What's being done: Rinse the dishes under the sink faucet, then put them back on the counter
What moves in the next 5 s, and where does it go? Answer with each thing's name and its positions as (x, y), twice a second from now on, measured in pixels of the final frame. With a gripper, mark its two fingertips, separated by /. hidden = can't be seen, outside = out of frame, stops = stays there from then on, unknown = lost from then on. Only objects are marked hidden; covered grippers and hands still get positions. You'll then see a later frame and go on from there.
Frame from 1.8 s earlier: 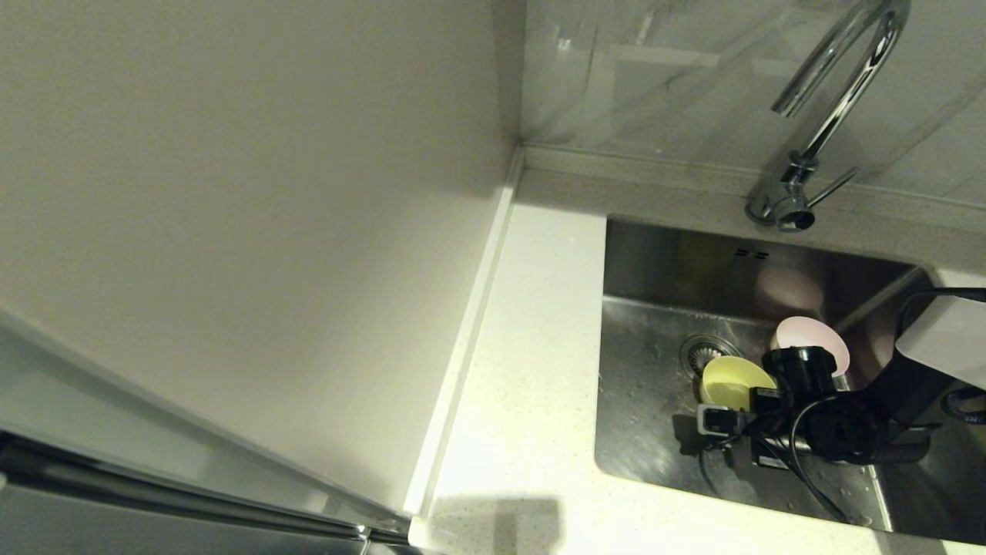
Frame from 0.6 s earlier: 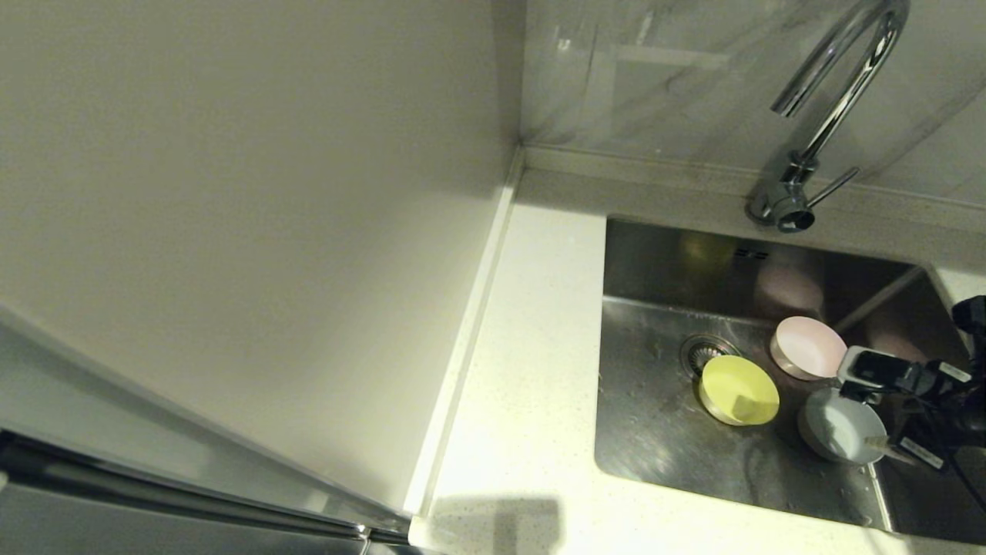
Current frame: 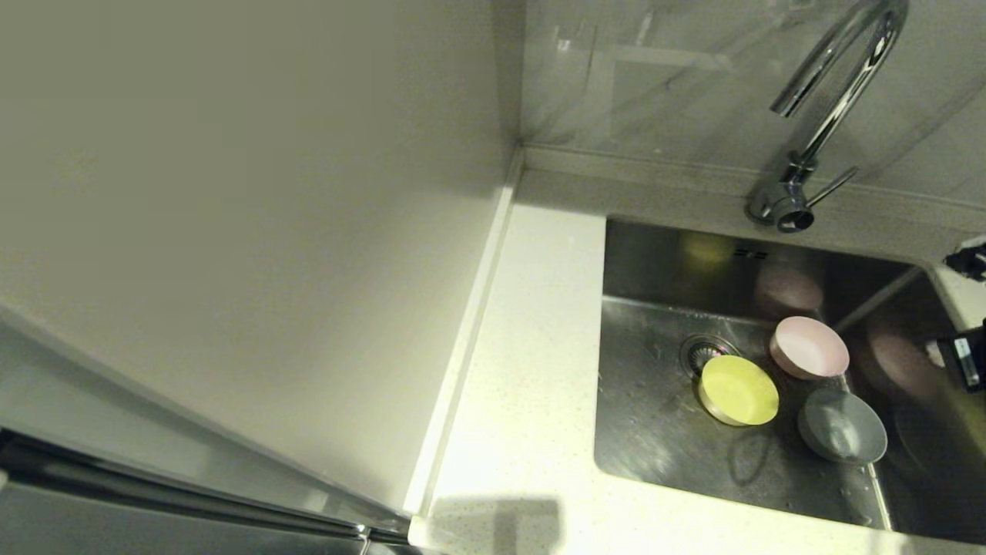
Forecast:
robot's right gripper: (916, 334)/(919, 333) (907, 266)/(909, 266) (845, 159)/(847, 160) (879, 136)/(880, 137) (859, 143)/(860, 143) (836, 141)/(838, 142) (831, 146)/(833, 147) (833, 154)/(835, 155) (848, 166)/(849, 167) (849, 168)/(851, 168) (859, 139)/(861, 140)

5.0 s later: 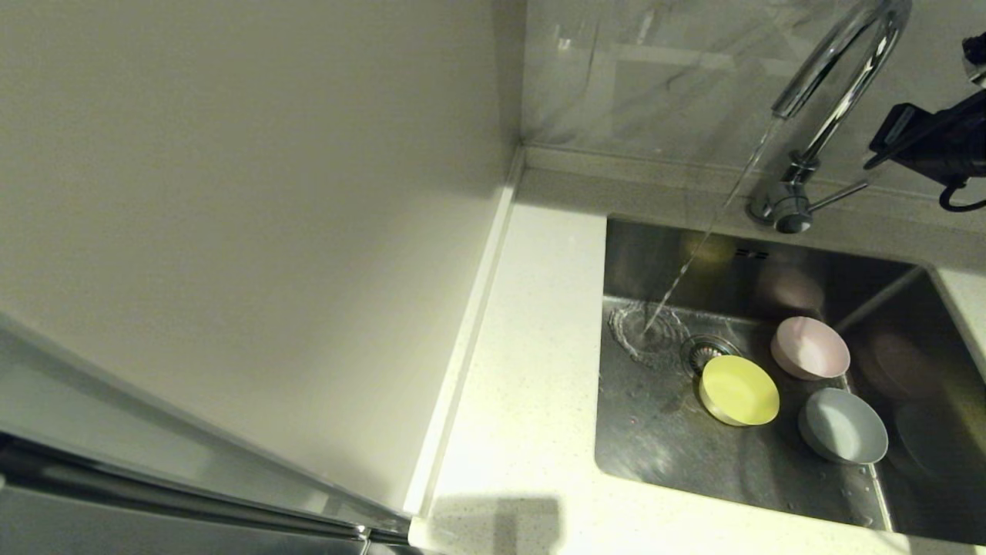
robot's right gripper: (859, 139)/(861, 140) (973, 86)/(975, 86) outside outside (975, 447)/(978, 446) outside outside stops

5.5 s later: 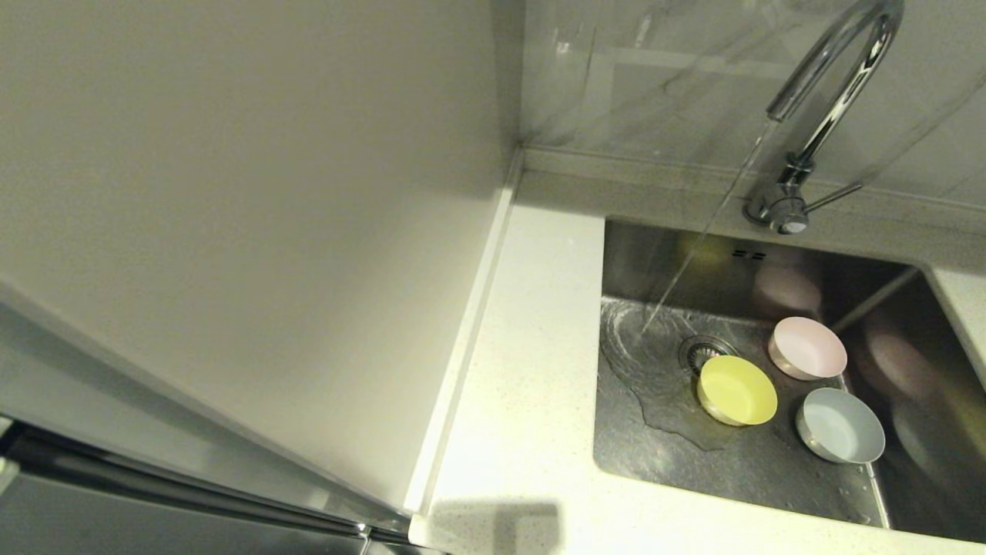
robot's right gripper: outside outside outside outside outside outside outside outside outside outside (937, 185)/(939, 187)

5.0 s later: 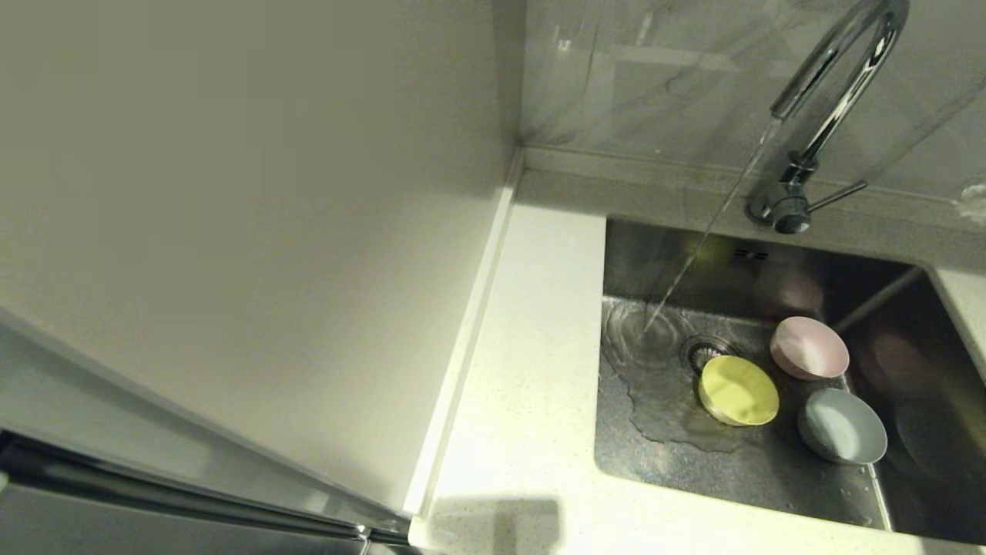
robot's right gripper: (937, 185)/(939, 187) (899, 182)/(900, 184) (915, 221)/(915, 223) (899, 229)/(898, 231) (862, 224)/(861, 226) (843, 220)/(842, 222) (812, 213)/(812, 214) (806, 212)/(805, 214) (803, 213)/(803, 214) (805, 200)/(805, 202) (789, 183)/(789, 185)

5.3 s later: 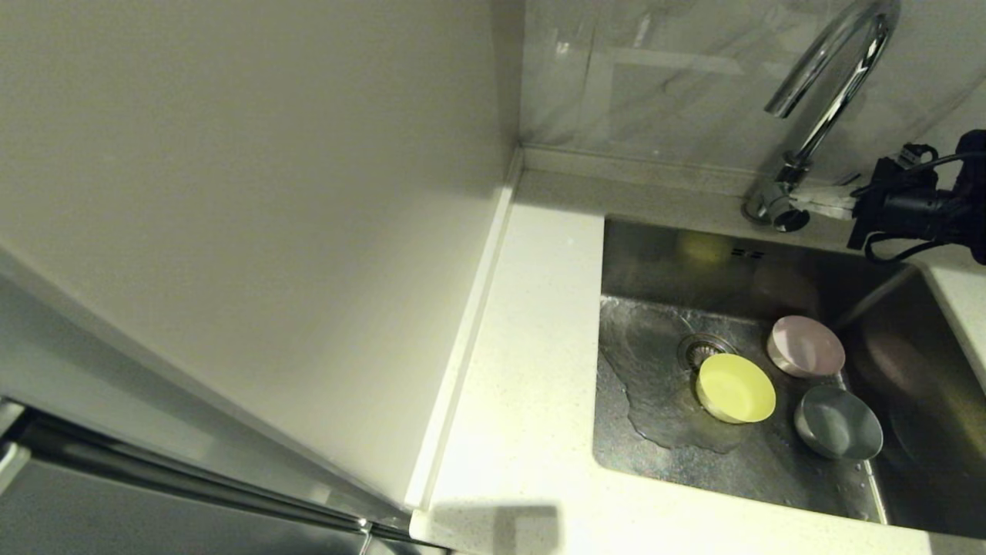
robot's right gripper: (789, 180)/(789, 181) (800, 164)/(800, 165) (854, 168)/(854, 170) (891, 184)/(891, 186) (911, 241)/(911, 241) (892, 356)/(893, 355) (819, 329)/(820, 327) (821, 325)/(821, 323) (816, 364)/(828, 324) (813, 432)/(829, 381) (740, 439)/(769, 391)

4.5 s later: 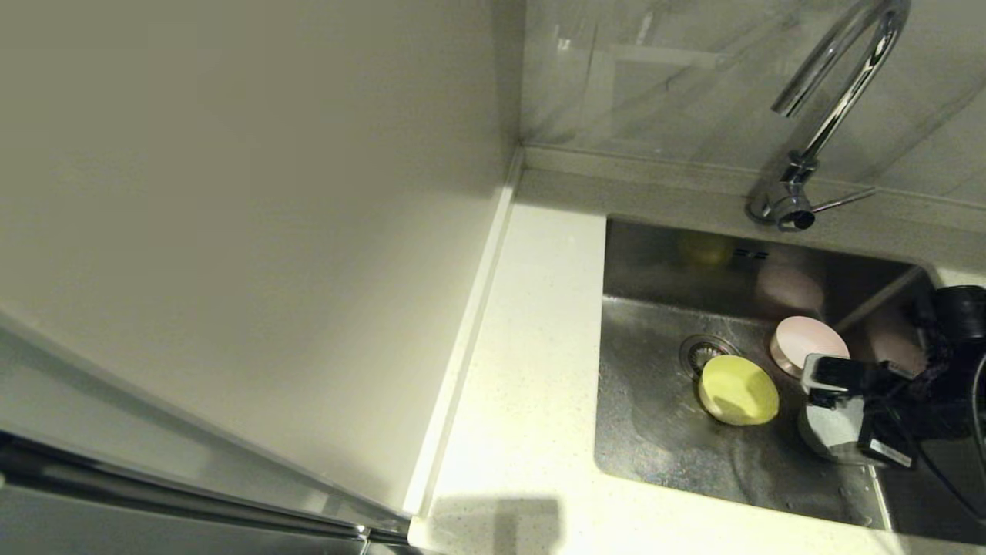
yellow bowl: (738, 392) (738, 392) (738, 392) (738, 392) (738, 392) (738, 392) (738, 392) (738, 392) (746, 394) (757, 398) (758, 399)
robot's right gripper: (817, 428)/(831, 377) (747, 441)/(774, 391) (691, 379)/(754, 361) (712, 396)/(784, 395) (682, 393)/(748, 392) (648, 364)/(707, 364) (659, 358)/(715, 360) (674, 364)/(731, 368) (689, 371)/(715, 371) (710, 375)/(711, 375) (701, 357)/(703, 357)

